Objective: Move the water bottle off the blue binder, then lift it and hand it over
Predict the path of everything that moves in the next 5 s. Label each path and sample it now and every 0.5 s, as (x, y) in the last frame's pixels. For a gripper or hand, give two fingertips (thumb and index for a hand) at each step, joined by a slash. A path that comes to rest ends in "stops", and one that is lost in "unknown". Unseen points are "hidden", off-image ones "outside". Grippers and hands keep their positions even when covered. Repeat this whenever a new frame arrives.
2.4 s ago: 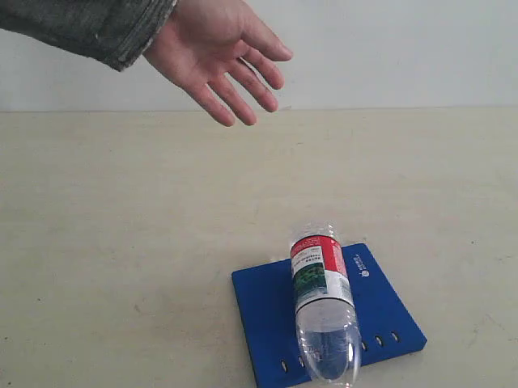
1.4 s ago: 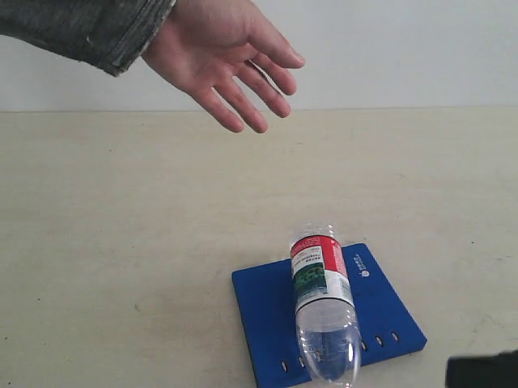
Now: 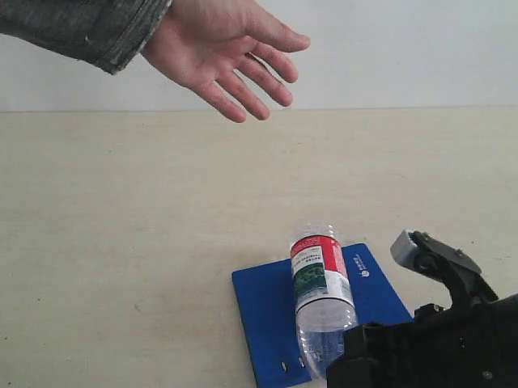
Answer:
clear water bottle with red cap: (325, 308) (301, 308) (250, 310) (156, 313) (78, 314) (28, 312) stops
human hand: (308, 42)/(294, 79) (305, 43)/(291, 81) (300, 43)/(285, 82) (289, 42)/(275, 79) (271, 30)/(259, 67) (248, 6)/(238, 46) (243, 2)/(236, 38) (237, 0)/(229, 25) (229, 0)/(219, 9) outside outside
robot's left gripper: outside outside outside outside outside outside outside outside (19, 300)/(40, 292) outside outside/(21, 342)
robot's right gripper: (327, 382)/outside (291, 386)/outside (247, 371)/(284, 386) (225, 353)/(258, 356) (247, 196)/(247, 196) (502, 183)/(502, 183) outside outside outside outside outside

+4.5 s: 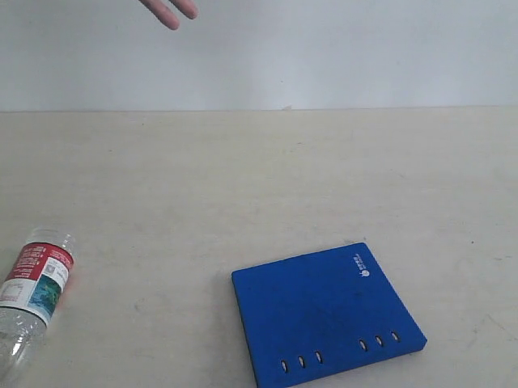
clear water bottle with red cap: (24, 312) (26, 312) (47, 306) (97, 292) (147, 279) (175, 271) (173, 272) (173, 272) (170, 272) (166, 264) (217, 209)
robot's left gripper: outside outside/(21, 342) (20, 352)/(75, 345) (68, 302)/(113, 285) (100, 254)/(135, 232) (82, 208)/(92, 207) outside outside stops
robot's right gripper: outside outside outside (492, 246)/(496, 244) (312, 277)/(341, 280) (202, 295)/(237, 283) (210, 326)/(245, 316) (180, 319)/(216, 307) (170, 348)/(207, 339) (169, 358)/(193, 352) (214, 240)/(238, 235)

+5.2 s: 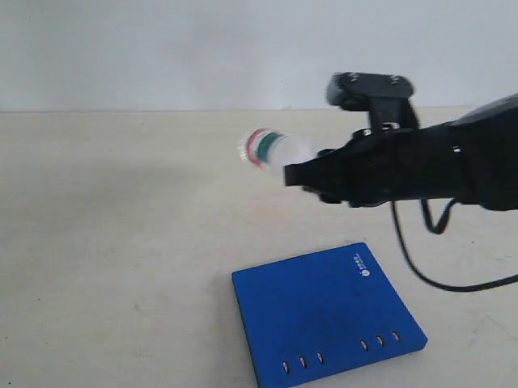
clear water bottle with red cap: (282, 154) (349, 151) (341, 185) (276, 226) (229, 280) (172, 261) (138, 245) (137, 240) (144, 241) (159, 233) (158, 211)
robot's left gripper: outside outside outside outside outside (19, 331)/(53, 326) (74, 276)/(110, 271) (105, 314)/(136, 311) (115, 298)/(134, 293) (126, 287)/(143, 283) (80, 187)/(100, 189)
robot's right gripper: (303, 179)/(328, 178) (396, 127)/(423, 133) (488, 151)/(489, 151) (477, 190)/(477, 190) (363, 258)/(391, 236) (342, 302)/(367, 279) (340, 303)/(366, 281) (353, 292)/(380, 271) (357, 288)/(385, 268) stops

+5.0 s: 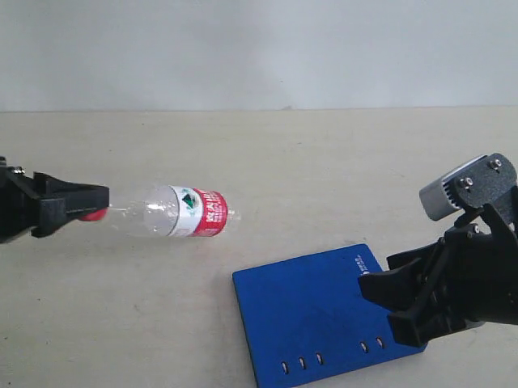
clear water bottle with red cap: (165, 212) (94, 203) (75, 194) (59, 196) (35, 202) (71, 158) (80, 158) (83, 153) (83, 151) stops
robot's left gripper: (87, 193)/(106, 195) (18, 156)/(45, 165) (7, 131)/(35, 145) (15, 99)/(42, 112) (32, 119)/(57, 130) (33, 83)/(58, 93) (44, 87)/(68, 97) (26, 92)/(65, 107) outside outside (0, 256)/(31, 261)
robot's right gripper: (358, 287)/(386, 267) (360, 286)/(389, 266) (360, 286)/(389, 266) (360, 285)/(389, 266) (360, 285)/(389, 266) (361, 285)/(390, 266) (361, 285)/(390, 266) (361, 286)/(389, 267) (360, 286)/(388, 267) (373, 248)/(406, 241) (433, 330)/(473, 329)

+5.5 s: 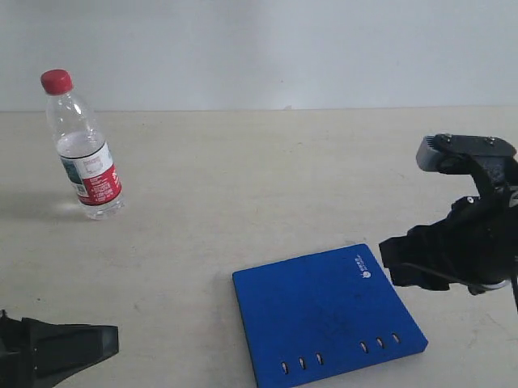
blue binder: (324, 314) (324, 314) (324, 314) (324, 314) (324, 314) (324, 314) (324, 314) (309, 313) (274, 311) (265, 303) (285, 284)
robot's left gripper: (93, 334)/(117, 337) (136, 354)/(155, 348) (160, 349)/(171, 340) (161, 349)/(171, 340) (163, 333)/(172, 328) (198, 311)/(213, 308) (199, 307)/(222, 297) (199, 307)/(222, 297) (203, 314)/(225, 302) (216, 305)/(231, 297) (204, 311)/(224, 301)
robot's right gripper: (391, 277)/(428, 275) (369, 299)/(404, 298) (417, 305)/(440, 305) outside (462, 252)/(514, 273) (403, 309)/(434, 316) (390, 281)/(422, 283) (365, 300)/(415, 313) (310, 289)/(332, 298) (317, 285)/(317, 285) (358, 251)/(359, 252)

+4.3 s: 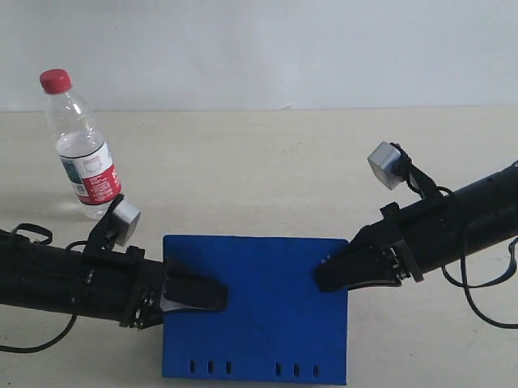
blue binder: (255, 309) (280, 294) (292, 268) (303, 248) (306, 256) (306, 256) (305, 258) (280, 277) (230, 296) (214, 296) (208, 297)
robot's left gripper: (211, 310)/(229, 299) (202, 312)/(223, 305) (207, 308)/(227, 295) (215, 284)/(233, 267) (213, 286)/(232, 268) (216, 275)/(235, 257) (217, 274)/(235, 255) (212, 276)/(232, 257) (204, 280)/(227, 260) (212, 275)/(232, 255) (207, 278)/(228, 258)
robot's right gripper: (314, 284)/(320, 286) (337, 271)/(338, 271) (368, 219)/(369, 219) (356, 250)/(396, 249) (336, 214)/(371, 213) (306, 227)/(333, 239) (316, 218)/(346, 216) (306, 254)/(331, 259) (258, 279)/(283, 280) (249, 270)/(259, 270) (273, 251)/(273, 251)

